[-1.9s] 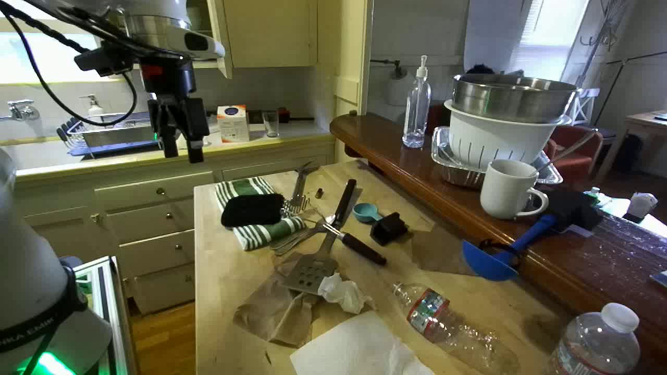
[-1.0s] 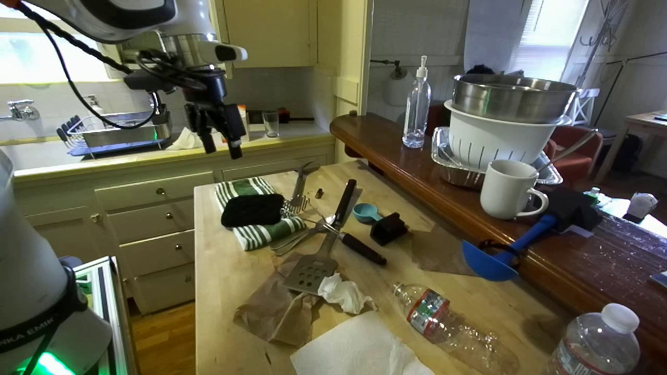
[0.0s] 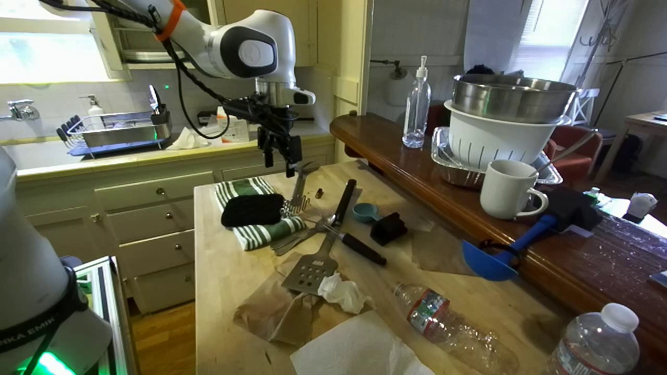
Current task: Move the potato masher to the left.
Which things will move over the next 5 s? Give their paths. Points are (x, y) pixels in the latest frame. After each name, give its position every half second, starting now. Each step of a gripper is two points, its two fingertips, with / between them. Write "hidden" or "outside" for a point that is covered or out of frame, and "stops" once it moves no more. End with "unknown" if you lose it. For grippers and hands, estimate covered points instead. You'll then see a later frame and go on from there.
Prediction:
potato masher with black handle: (333, 230) (333, 230) (333, 230) (333, 230) (333, 230) (324, 232) (322, 220) (310, 206) (305, 195) (301, 184) (292, 176)
gripper: (291, 177)/(271, 168) (294, 184)/(275, 174) (300, 199)/(287, 190) (303, 204)/(292, 195) (300, 203)/(296, 200) (299, 200)/(298, 200) (296, 187)/(295, 186) (271, 179)/(269, 179) (260, 172)/(258, 171) (254, 171)/(252, 171) (253, 170)/(251, 170)

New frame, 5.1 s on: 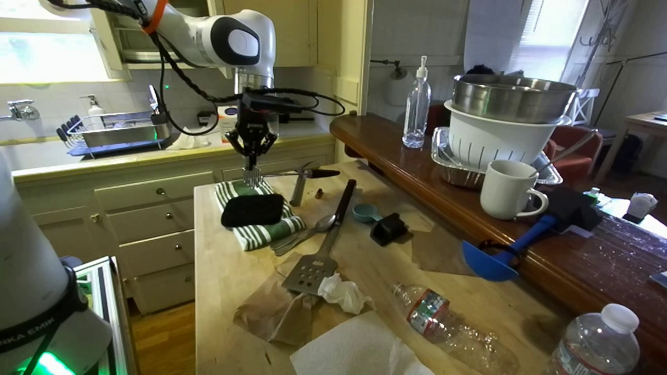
potato masher with black handle: (291, 175) (290, 175) (291, 176) (299, 178) (308, 180) (313, 179) (317, 180) stops
gripper: (253, 170)/(251, 170) (264, 172)/(262, 172) (268, 175)/(267, 175) (284, 180)/(283, 181) (298, 186)/(297, 187) (304, 187)/(304, 187) (310, 185)/(310, 186) (310, 188)/(310, 188) (312, 185)/(310, 189) (312, 159)/(301, 167) (291, 132)/(266, 134)

